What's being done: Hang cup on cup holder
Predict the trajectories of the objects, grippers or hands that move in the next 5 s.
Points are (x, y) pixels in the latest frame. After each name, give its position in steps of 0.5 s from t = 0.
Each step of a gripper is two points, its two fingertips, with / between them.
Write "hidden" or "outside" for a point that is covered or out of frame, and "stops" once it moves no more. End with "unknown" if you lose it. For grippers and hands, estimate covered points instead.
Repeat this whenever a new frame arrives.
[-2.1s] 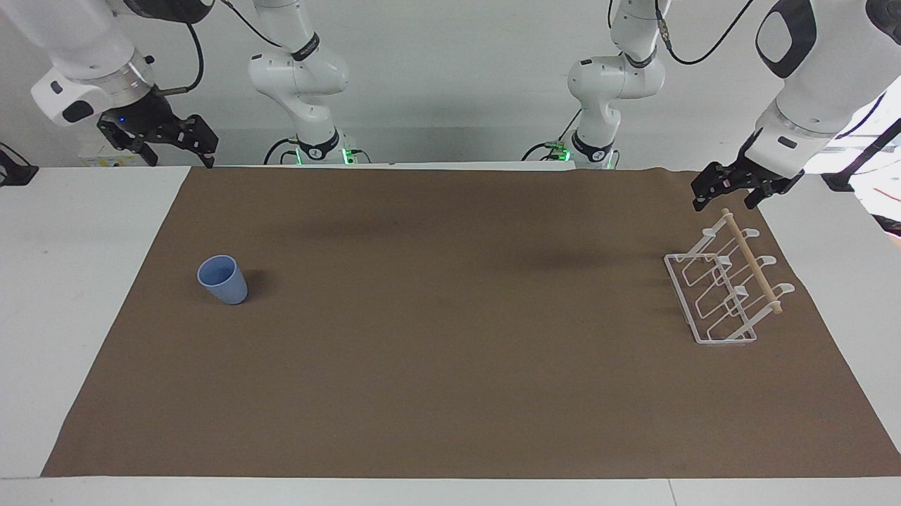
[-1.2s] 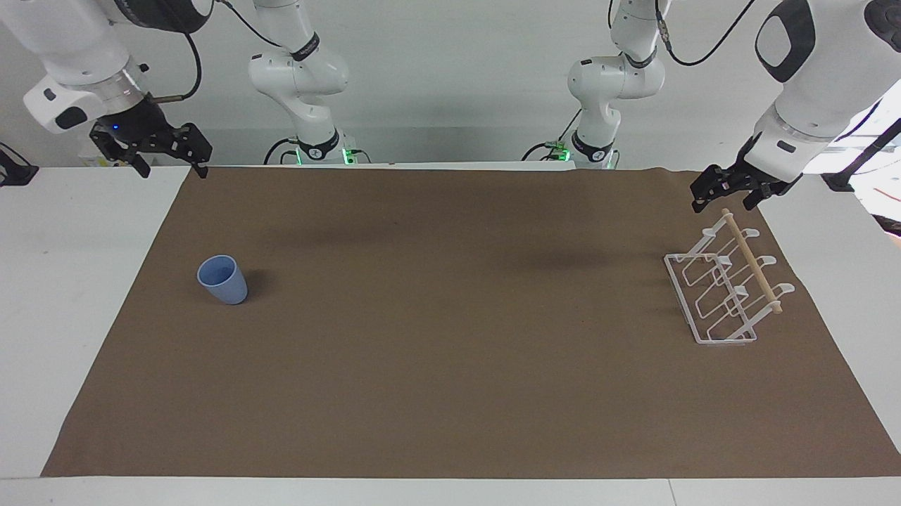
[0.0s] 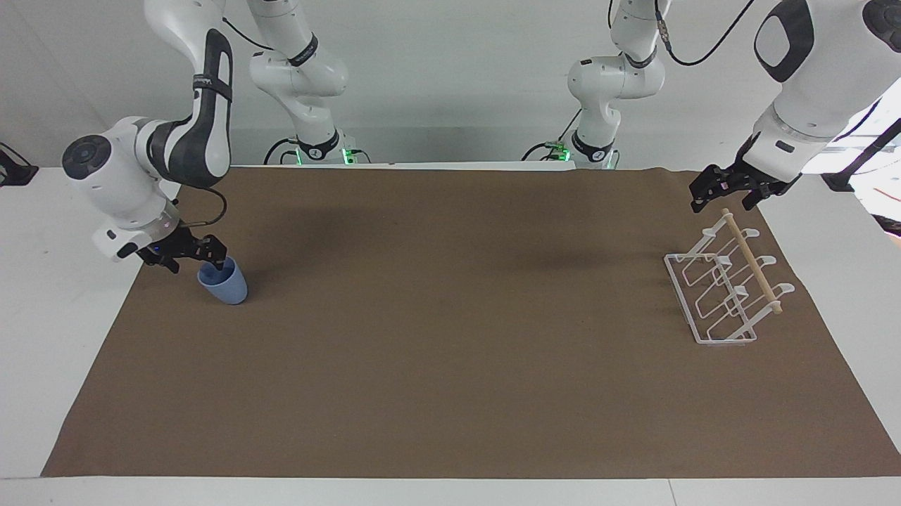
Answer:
blue plastic cup: (222, 280) (222, 280) (223, 279) (231, 271) (282, 247) (367, 228) (440, 218) (484, 211) (495, 207) stops
robot's left gripper: (698, 207)/(746, 204) (699, 208)/(746, 203) (699, 209)/(746, 203) (696, 209)/(742, 203) (683, 210)/(716, 191) (633, 216)/(645, 184) (573, 211)/(571, 176) (520, 214)/(514, 178) (493, 225)/(483, 190) (488, 229)/(480, 196) (487, 228)/(483, 200)
robot's right gripper: (179, 270)/(221, 267) (190, 278)/(226, 274) (200, 278)/(218, 276) (208, 277)/(210, 277) (264, 252)/(266, 251) (361, 231)/(362, 230) (423, 227)/(425, 226) (469, 216)/(471, 215) (478, 213)/(480, 212) stops

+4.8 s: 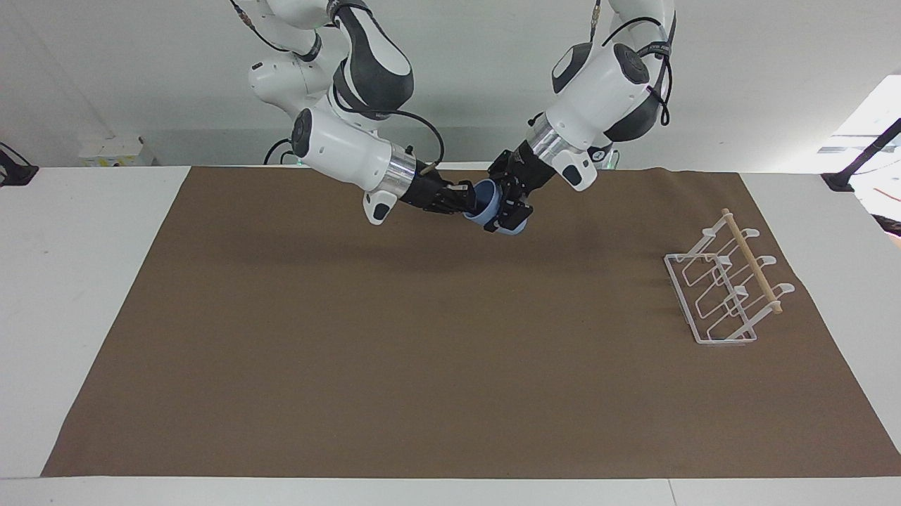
blue plastic cup: (497, 207) (499, 208) (570, 225) (640, 244) (700, 258) (741, 260) (753, 275) (746, 285) (729, 299) stops
robot's left gripper: (488, 229)/(482, 201) (492, 228)/(490, 201) (553, 236)/(554, 208) (641, 262)/(644, 230) (705, 281)/(699, 247) (753, 284)/(743, 248) (764, 297)/(753, 262) (760, 305)/(748, 269) (784, 300)/(762, 261) (844, 261)/(821, 217) (784, 297)/(790, 255)
robot's right gripper: (480, 212)/(482, 212) (467, 217)/(486, 211) (351, 236)/(386, 232) (239, 209)/(283, 212) (173, 170)/(225, 175) (164, 170)/(216, 174) stops

